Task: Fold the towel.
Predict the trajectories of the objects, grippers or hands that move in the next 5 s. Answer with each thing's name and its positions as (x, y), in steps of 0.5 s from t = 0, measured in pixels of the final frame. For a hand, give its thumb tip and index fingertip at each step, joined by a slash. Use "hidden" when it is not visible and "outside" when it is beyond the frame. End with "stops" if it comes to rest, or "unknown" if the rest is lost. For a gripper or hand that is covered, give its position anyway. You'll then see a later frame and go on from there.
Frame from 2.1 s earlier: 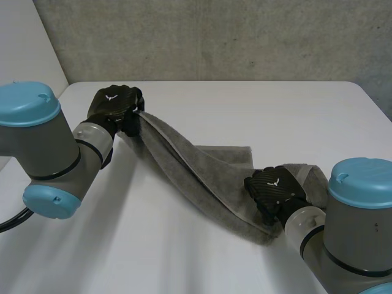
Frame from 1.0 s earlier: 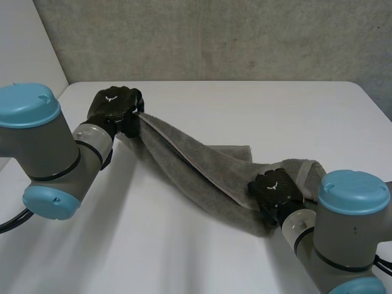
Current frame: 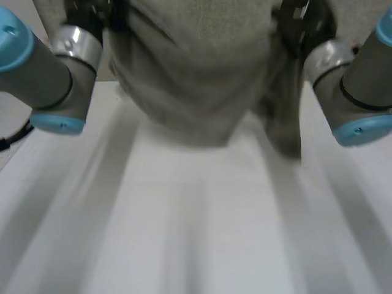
gray towel: (205, 83) (208, 113) (217, 164) (220, 161) (223, 157) (224, 127) (214, 75) (211, 98) (211, 141) (214, 142) (215, 148)
left black-gloved robot hand: (121, 17)/(126, 2) (133, 94)/(140, 78) (138, 158)/(148, 142) (134, 158)/(144, 141) (130, 157)/(140, 140) (109, 81)/(119, 62) outside outside (130, 168)/(143, 151) (114, 165)/(125, 149) (106, 162)/(117, 146)
right black-gloved robot hand: (286, 42)/(276, 21) (266, 129)/(253, 114) (269, 197)/(255, 181) (288, 155)/(275, 140) (307, 114)/(296, 100) (338, 69)/(325, 50) outside outside (322, 159)/(313, 144) (341, 154)/(332, 139) (350, 149)/(341, 135)

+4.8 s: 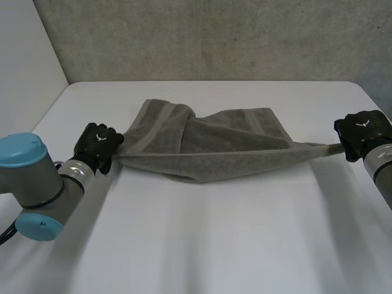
gray towel: (216, 142) (214, 156) (213, 171) (212, 171) (210, 171) (209, 171) (222, 170) (223, 173) (221, 177) (221, 177) (218, 175)
left black-gloved robot hand: (108, 164)/(119, 148) (103, 160)/(115, 143) (97, 156)/(111, 138) (110, 154)/(123, 136) (104, 153)/(118, 108) (110, 175)/(125, 121) (112, 179)/(127, 124) (116, 170)/(130, 112) (121, 159)/(135, 99) (126, 165)/(141, 105) (129, 165)/(144, 106)
right black-gloved robot hand: (349, 151)/(340, 137) (353, 146)/(342, 132) (357, 140)/(344, 128) (328, 135)/(318, 122) (327, 147)/(315, 106) (330, 193)/(315, 158) (352, 180)/(342, 160) (274, 176)/(264, 160) (173, 180)/(162, 164) (244, 194)/(229, 174) (262, 187)/(246, 166)

